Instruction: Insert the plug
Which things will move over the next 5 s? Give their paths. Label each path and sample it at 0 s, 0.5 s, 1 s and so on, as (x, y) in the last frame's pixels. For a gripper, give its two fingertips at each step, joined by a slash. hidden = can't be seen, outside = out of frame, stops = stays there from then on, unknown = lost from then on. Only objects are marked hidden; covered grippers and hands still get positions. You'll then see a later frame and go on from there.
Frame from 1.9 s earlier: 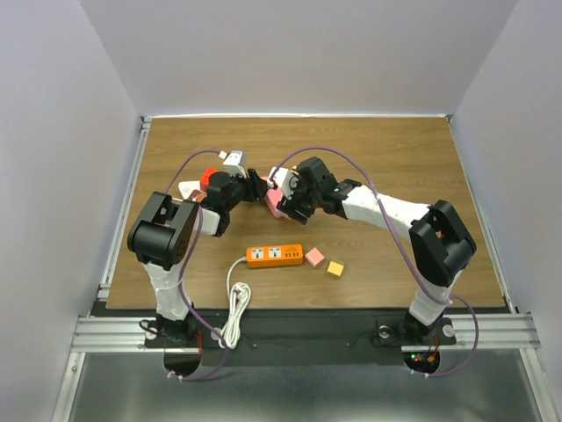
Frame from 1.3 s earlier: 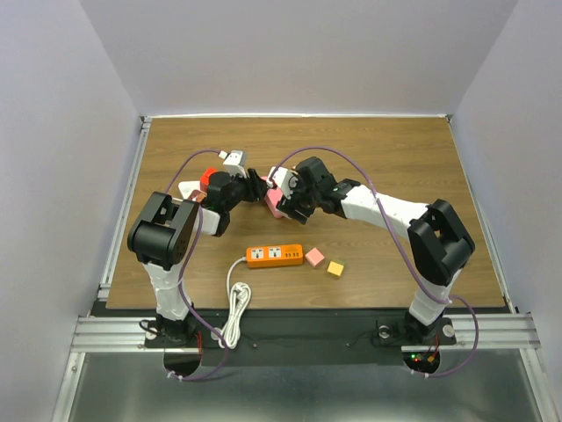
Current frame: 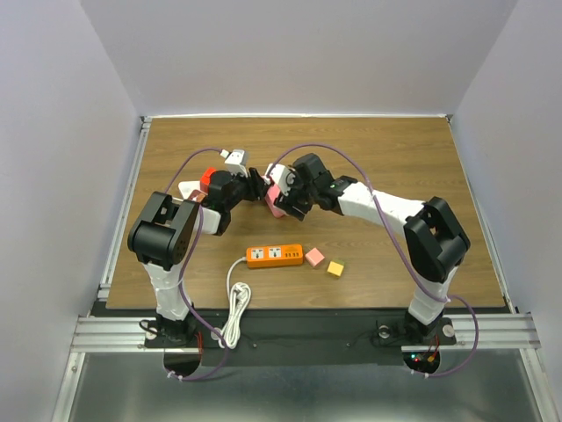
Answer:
pink triangular socket block: (279, 193) (278, 190) (278, 187) (277, 186) (275, 185) (274, 183) (273, 182) (273, 180) (275, 181) (283, 182) (295, 180)
tan cube adapter: (294, 178) hidden hidden hidden (292, 171) (291, 171) (290, 172) hidden (292, 178) (300, 180) (311, 178)
robot's left gripper: (260, 181)/(271, 183) (259, 178)/(270, 180) (257, 175)/(269, 177) (257, 174)/(269, 177) (256, 174)/(268, 176) (255, 171)/(266, 173) (255, 169)/(266, 171) (264, 178)/(273, 180) (267, 179)/(276, 182) (274, 184)/(283, 187) (273, 184)/(291, 191)
robot's right gripper: (286, 213)/(293, 195) (283, 211)/(291, 193) (281, 206)/(289, 189) (281, 206)/(289, 189) (281, 204)/(290, 188) (278, 203)/(286, 187) (275, 203)/(284, 188) (273, 206)/(285, 193) (275, 207)/(288, 195) (283, 211)/(296, 199) (295, 207)/(310, 195)

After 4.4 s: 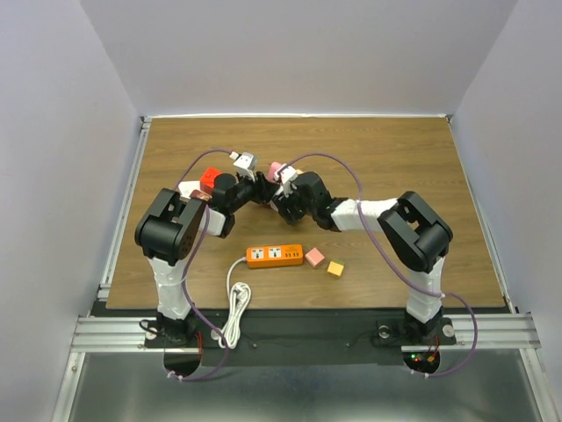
pink triangular socket block: (280, 183) (293, 179) (300, 180) (298, 176) (303, 177) (307, 180) (310, 181) stops
white cube adapter: (281, 201) hidden (303, 196) (301, 191) (308, 192) (311, 196) (313, 198) stops
tan cube adapter: (297, 180) (311, 178) hidden hidden (325, 177) (328, 180) stops
coiled white cable: (234, 312) (234, 312) (234, 312) (234, 312) (234, 312) (234, 312) (234, 312) (234, 312) (234, 312) (234, 311) (234, 301)
robot's left gripper: (272, 182)/(280, 185) (273, 186)/(291, 193) (261, 189)/(280, 195) (255, 186)/(275, 194) (252, 189)/(273, 197) (254, 193)/(275, 202) (258, 214)/(281, 222) (260, 238)/(285, 242) (261, 249)/(285, 250) (257, 250)/(281, 251) (254, 251)/(278, 252)
robot's right gripper: (280, 210)/(294, 197) (294, 209)/(308, 197) (302, 205)/(317, 193) (300, 199)/(314, 188) (302, 199)/(317, 188) (296, 190)/(318, 175) (304, 217)/(324, 200) (298, 252)/(307, 228) (295, 257)/(298, 231) (287, 270)/(287, 244) (280, 260)/(282, 245)

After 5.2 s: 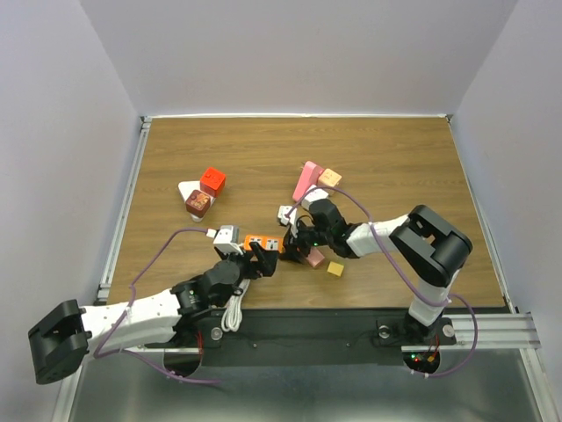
orange power strip: (271, 246) (284, 223) (280, 232) (277, 241) (278, 243) (279, 243) (278, 243) (277, 245) (271, 253) stops
coiled white cable: (234, 297) (228, 250) (226, 249) (223, 249) (223, 249) (223, 249) (223, 249) (222, 250) (220, 255) stops
robot's left gripper: (254, 250)/(277, 251) (252, 251)/(277, 252) (255, 241)/(279, 242) (253, 234)/(277, 234) (253, 229)/(277, 230) (258, 231)/(282, 236) (264, 233)/(287, 239) (272, 238)/(292, 248) (268, 244)/(287, 253) (273, 247)/(291, 257) (282, 253)/(296, 262)
robot's right gripper: (279, 255)/(283, 240) (287, 232)/(298, 222) (283, 243)/(294, 233) (276, 254)/(287, 243) (283, 262)/(300, 242) (302, 257)/(324, 242) (310, 258)/(321, 250) (301, 270)/(309, 258) (292, 275)/(299, 261) (289, 278)/(293, 263) (289, 275)/(294, 259)

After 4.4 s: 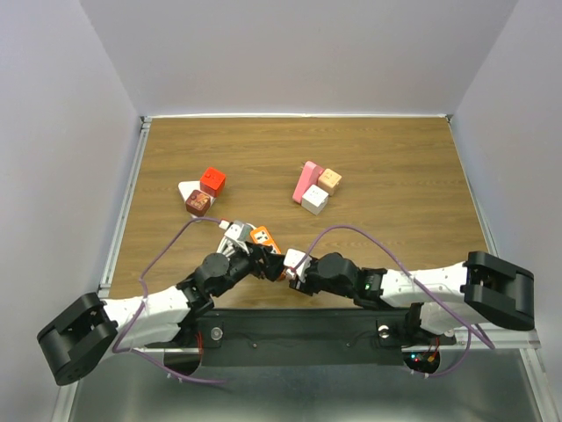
small pink plug: hidden hidden hidden hidden (274, 236) (271, 234) (276, 240) (278, 244) (282, 243) (287, 233) (271, 219)
robot's left gripper: (272, 247)/(291, 256) (280, 252)/(295, 261) (292, 262)/(301, 269) (297, 260)/(301, 264) (268, 231)/(273, 236) (266, 230)/(271, 236) (272, 236)/(276, 245) (274, 239)/(277, 248) (276, 241)/(279, 250) (259, 219)/(276, 241) (231, 209)/(255, 219)
robot's right gripper: (289, 279)/(294, 264) (289, 275)/(294, 259) (290, 274)/(294, 258) (287, 275)/(298, 245) (291, 265)/(310, 235) (289, 250)/(300, 218) (286, 270)/(284, 236) (283, 265)/(281, 234) (281, 257)/(280, 244) (288, 238)/(289, 226) (266, 215)/(271, 208)

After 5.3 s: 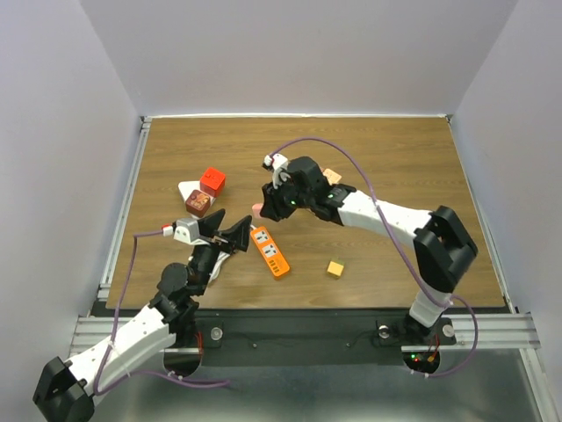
small pink plug: (261, 210) (266, 219) (270, 228) (271, 230) (270, 230) (270, 230) (267, 228) (269, 229) stops
robot's right gripper: (259, 215)/(265, 209) (262, 221)/(269, 217) (267, 230)/(274, 225) (261, 229)/(268, 224) (265, 233)/(272, 228) (266, 233)/(273, 228) (263, 230)/(270, 225) (264, 231)/(271, 225) (270, 237)/(277, 232) stops

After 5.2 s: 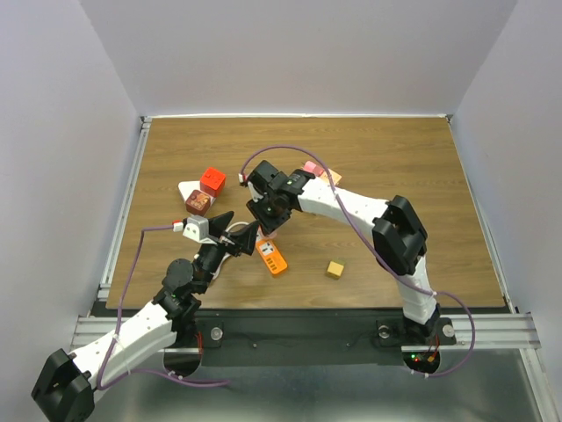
orange power strip: (267, 249) (261, 244) (256, 236) (256, 235) (256, 235) (256, 235) (256, 235) (255, 233) (255, 232) (262, 233) (278, 242)
small pink plug: (268, 232) (262, 226) (254, 219) (252, 218) (253, 218) (253, 218) (253, 217) (251, 216) (251, 215) (258, 218) (274, 227)
robot's right gripper: (263, 235)/(270, 230) (256, 228)/(263, 223) (248, 220)/(255, 214) (245, 222)/(257, 210) (245, 224)/(259, 211) (247, 222)/(259, 211) (249, 220)/(256, 213) (248, 219)/(254, 213) (242, 216)/(248, 209) (251, 219)/(257, 213) (271, 229)/(277, 222)

